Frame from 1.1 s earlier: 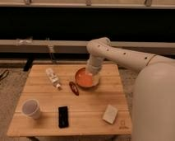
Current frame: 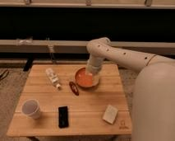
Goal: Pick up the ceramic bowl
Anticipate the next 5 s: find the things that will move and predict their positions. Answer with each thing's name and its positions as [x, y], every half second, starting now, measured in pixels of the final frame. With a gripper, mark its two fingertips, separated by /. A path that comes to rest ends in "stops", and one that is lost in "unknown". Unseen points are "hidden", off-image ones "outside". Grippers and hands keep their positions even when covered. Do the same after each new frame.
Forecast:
orange ceramic bowl: [86, 78] [86, 78] [86, 78] [86, 78] [86, 78] [86, 78] [86, 78] [86, 78] [86, 78] [83, 78] [83, 75]
robot's right gripper: [94, 85]/[85, 75] [94, 85]/[85, 75] [94, 85]/[85, 75] [94, 86]/[85, 75] [97, 87]/[88, 77] [97, 88]/[88, 79] [97, 90]/[88, 81] [96, 92]/[87, 83] [92, 90]/[89, 87] [91, 86]/[90, 86] [90, 81]/[90, 80]

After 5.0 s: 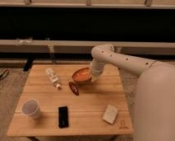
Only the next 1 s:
orange ceramic bowl: [83, 75] [80, 70] [79, 70]
robot's right gripper: [90, 81]/[90, 80] [88, 76]/[87, 75] [87, 75]/[87, 74]

